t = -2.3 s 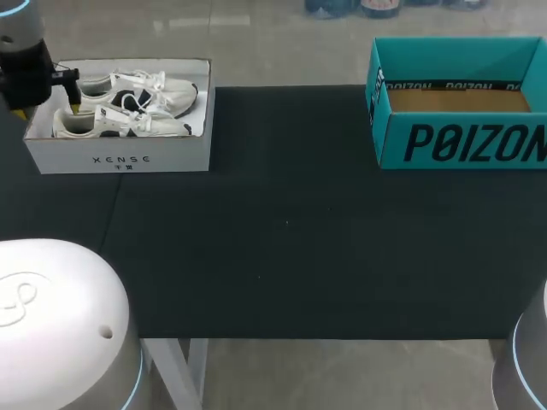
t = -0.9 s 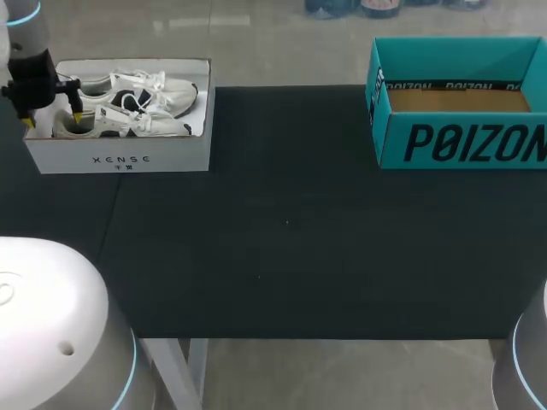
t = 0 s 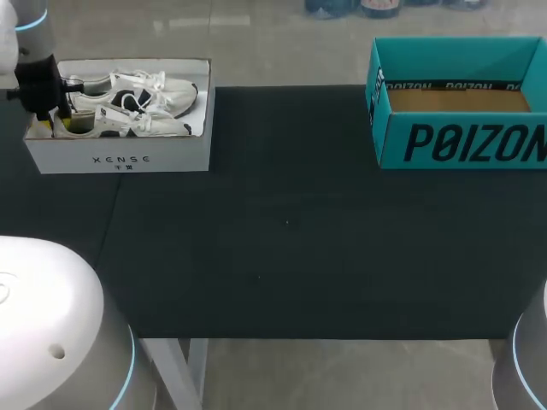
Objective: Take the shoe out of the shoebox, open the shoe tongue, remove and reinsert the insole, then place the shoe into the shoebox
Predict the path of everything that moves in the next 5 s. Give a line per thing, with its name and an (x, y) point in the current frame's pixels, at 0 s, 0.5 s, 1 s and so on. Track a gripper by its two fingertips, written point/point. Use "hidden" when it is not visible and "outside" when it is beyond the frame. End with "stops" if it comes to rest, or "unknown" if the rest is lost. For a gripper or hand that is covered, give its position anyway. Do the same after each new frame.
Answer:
white sneaker with black logo: (122, 128) (128, 115) (134, 102) (155, 98) (231, 132) (280, 170) (329, 208) (339, 220) (340, 224) stops
black insole with white logo: hidden hidden hidden hidden (232, 139) (281, 175) (330, 211) (341, 222) (342, 226) stops
robot's left gripper: (64, 127)/(53, 128) (61, 125)/(57, 125) (58, 101)/(54, 102) (83, 85)/(79, 86) (157, 121)/(152, 121) (221, 160)/(217, 160) (262, 192)/(258, 192) (275, 208)/(271, 208) (277, 215)/(266, 214) (290, 203)/(248, 208) (268, 181)/(228, 204)

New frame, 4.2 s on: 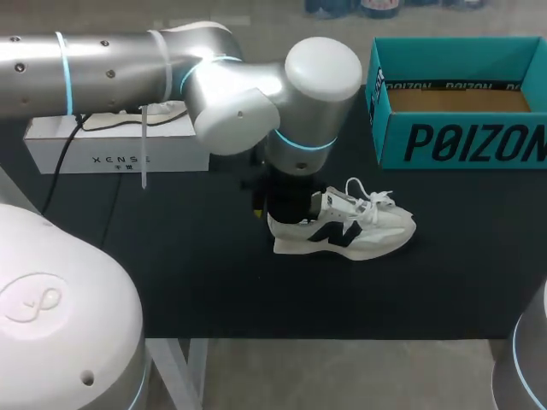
robot's left gripper: (285, 214)/(261, 213) (284, 193)/(241, 205) (255, 180)/(220, 209) (230, 181)/(204, 218) (229, 183)/(210, 225) (238, 199)/(222, 241) (227, 212)/(217, 254) (233, 218)/(224, 260) (244, 214)/(235, 253) (248, 214)/(241, 251) (260, 214)/(255, 251)

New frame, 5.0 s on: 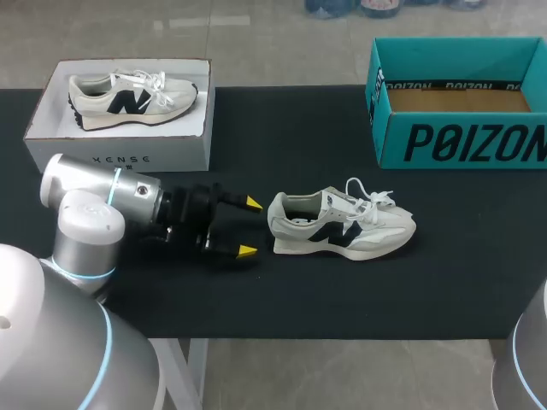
robot's left gripper: (260, 214)/(255, 251) (272, 212)/(267, 248) (282, 209)/(277, 245) (287, 211)/(283, 246) stops
robot's right gripper: outside outside outside outside outside outside outside (489, 224)/(530, 222) (415, 235)/(464, 229) (396, 226)/(447, 219) (382, 210)/(431, 212)

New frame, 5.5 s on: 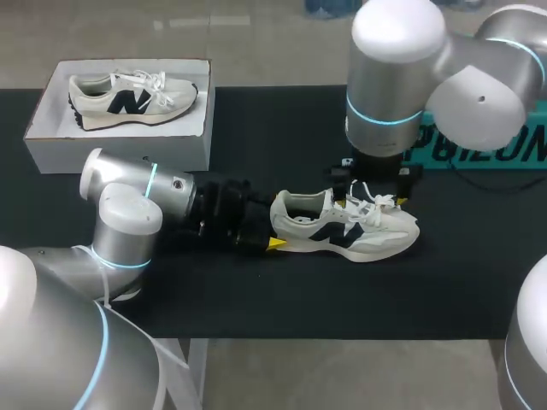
robot's right gripper: (345, 205)/(392, 203) (312, 209)/(357, 204) (311, 206)/(354, 201) (338, 202)/(356, 201) (369, 194)/(370, 194) (377, 194)/(386, 194) (376, 193)/(390, 194) (360, 190)/(390, 191) (333, 214)/(374, 199) (334, 220)/(363, 192) (327, 229)/(337, 190)

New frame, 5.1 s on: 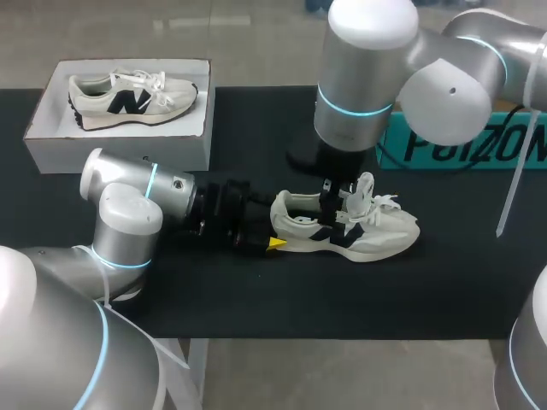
robot's right gripper: (326, 227)/(336, 189) (324, 206)/(328, 195) (329, 207)/(329, 207) (338, 211)/(338, 211) (336, 212)/(336, 212) (331, 222)/(335, 210) (331, 233)/(336, 219) (333, 227)/(334, 225) (331, 228)/(332, 228) (329, 223)/(329, 223) (332, 212)/(333, 212)

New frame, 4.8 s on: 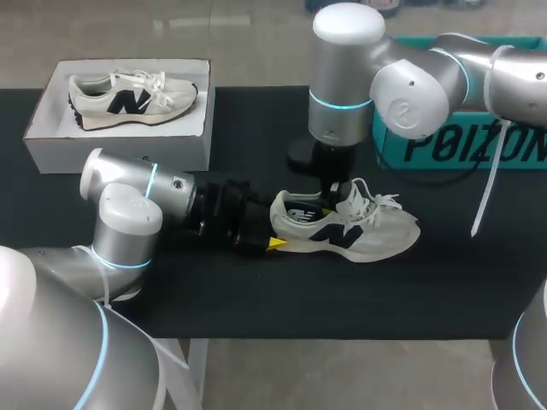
black insole with white logo: (344, 225) (346, 220) (348, 214) (338, 210) (328, 202) (323, 175) (318, 148) (315, 131) (315, 129) (315, 128) (328, 117)
robot's right gripper: (330, 216)/(330, 215) (337, 207)/(337, 206) (345, 195)/(345, 194) (340, 187)/(341, 187) (316, 190)/(316, 189) (297, 157)/(297, 156) (304, 119)/(305, 119) (309, 114)/(309, 113) (309, 114)/(309, 114) (308, 113)/(308, 113) (327, 97)/(327, 97)

